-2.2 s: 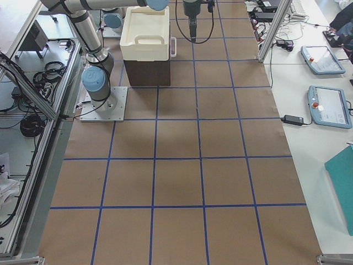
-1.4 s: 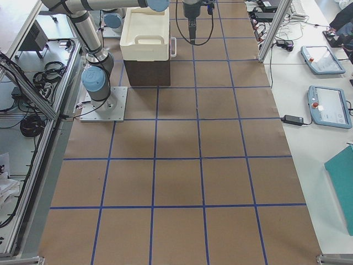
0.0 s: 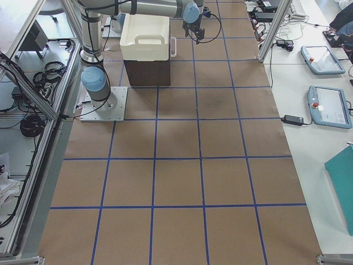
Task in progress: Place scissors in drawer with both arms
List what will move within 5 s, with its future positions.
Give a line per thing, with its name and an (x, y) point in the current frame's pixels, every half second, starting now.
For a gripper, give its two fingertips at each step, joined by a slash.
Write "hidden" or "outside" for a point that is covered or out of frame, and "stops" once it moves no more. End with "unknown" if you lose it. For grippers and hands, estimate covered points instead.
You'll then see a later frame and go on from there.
wooden drawer with white handle: (157, 50) (157, 50) (157, 50) (157, 50) (157, 50) (158, 50) (160, 50) (166, 50) (171, 50) (175, 50) (179, 50)
robot's left gripper: outside outside (197, 0)/outside (196, 5)/(186, 4) (195, 8)/(186, 7) (196, 10)/(186, 9) (196, 10)/(187, 10) stops
robot's right gripper: (186, 38)/(197, 44) (182, 43)/(196, 46) (180, 43)/(193, 46) (175, 46)/(187, 50) (173, 48)/(185, 52) (173, 50)/(185, 54) (179, 51)/(192, 54) (187, 52)/(200, 52) (191, 49)/(204, 49) (195, 49)/(209, 49) (198, 49)/(212, 48)

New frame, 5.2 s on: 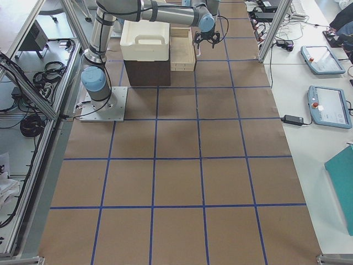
wooden drawer with white handle: (180, 50) (183, 50) (183, 50) (183, 50) (183, 50) (184, 50) (185, 51) stops
robot's left gripper: (194, 12)/(189, 11) (193, 11)/(190, 11) (194, 10)/(191, 9) (197, 6)/(194, 6) (199, 2)/(196, 2) (200, 1)/(196, 0) (200, 0)/(196, 0) outside outside outside (198, 10)/(194, 10)
robot's right gripper: (199, 49)/(212, 49) (201, 49)/(215, 49) (204, 50)/(218, 50) (206, 49)/(219, 49) (202, 50)/(215, 50) (201, 52)/(214, 51) (204, 53)/(217, 52) (206, 53)/(220, 51) (208, 47)/(222, 45) (209, 38)/(225, 37) (196, 31)/(209, 37)

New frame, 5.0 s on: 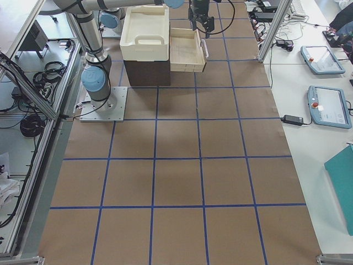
orange-handled scissors: hidden hidden hidden (187, 41) (186, 45) (185, 47) stops
robot's left gripper: (198, 11)/(194, 11) (195, 23)/(190, 23) (193, 34)/(188, 34) (189, 40)/(184, 41) (188, 45)/(184, 45) (186, 48)/(182, 48) (191, 42)/(179, 43) (200, 16)/(187, 20) outside outside outside
robot's right gripper: (196, 31)/(208, 38) (187, 28)/(192, 38) (187, 27)/(188, 37) (188, 26)/(188, 37) (188, 26)/(188, 37) (188, 26)/(188, 37) (188, 27)/(188, 37) (188, 26)/(188, 37) stops

